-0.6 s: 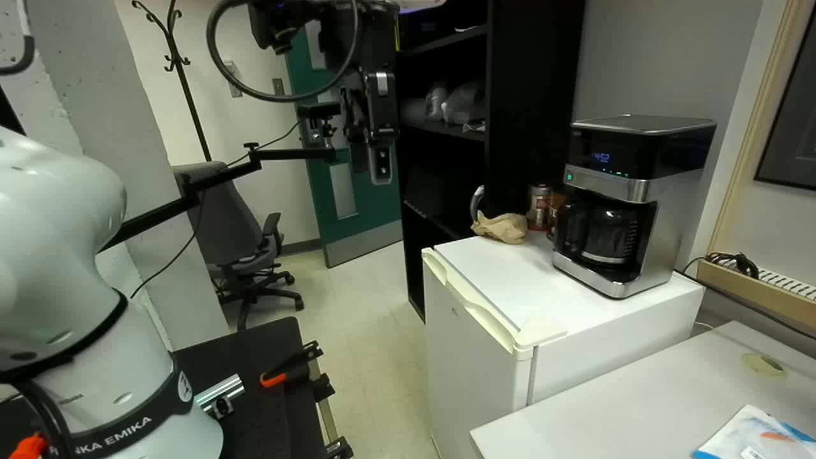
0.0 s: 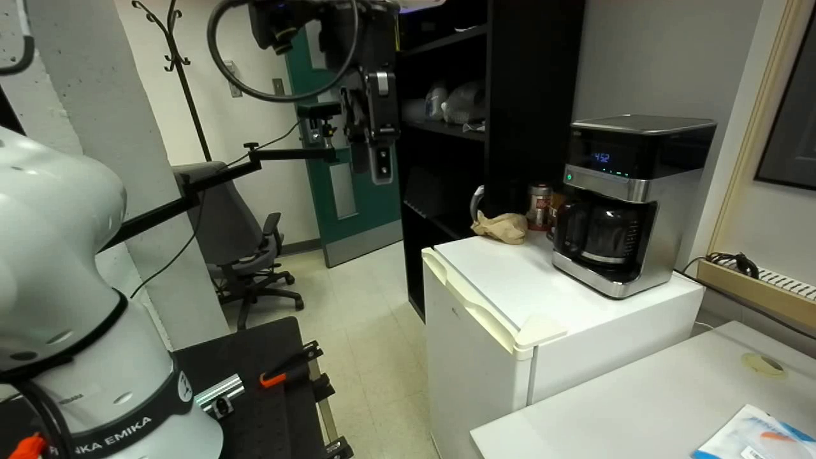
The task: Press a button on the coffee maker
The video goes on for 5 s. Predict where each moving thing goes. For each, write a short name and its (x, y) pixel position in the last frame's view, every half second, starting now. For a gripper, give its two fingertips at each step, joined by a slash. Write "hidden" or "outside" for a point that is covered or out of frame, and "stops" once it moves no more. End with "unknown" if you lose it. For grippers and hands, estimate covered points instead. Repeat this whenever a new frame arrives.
black two-finger robot gripper: (383, 182)/(362, 172) (459, 185)/(423, 181) (522, 186)/(478, 188) (549, 181)/(515, 189) (575, 176)/(552, 189) (593, 175)/(581, 185) (599, 175)/(594, 179) (601, 174)/(596, 177) (602, 175)/(597, 177) (607, 176)/(602, 179) (615, 180)/(609, 184)

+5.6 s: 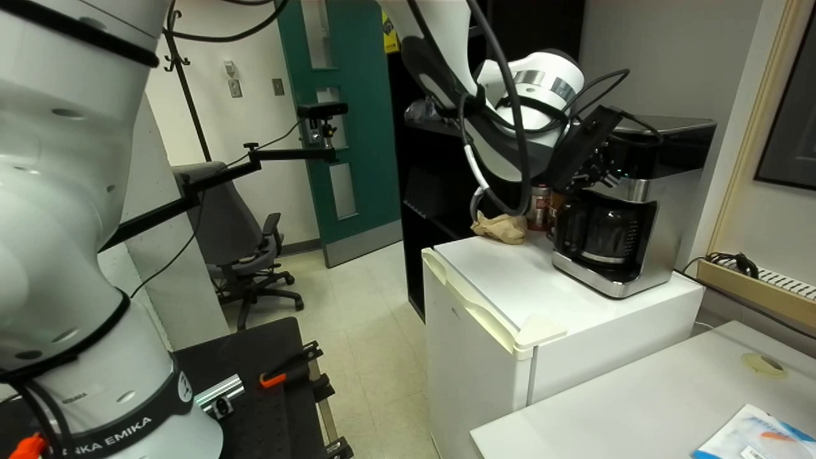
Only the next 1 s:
black two-finger robot gripper: (618, 182)/(612, 186) (609, 182)/(603, 186) (602, 182)/(595, 186)

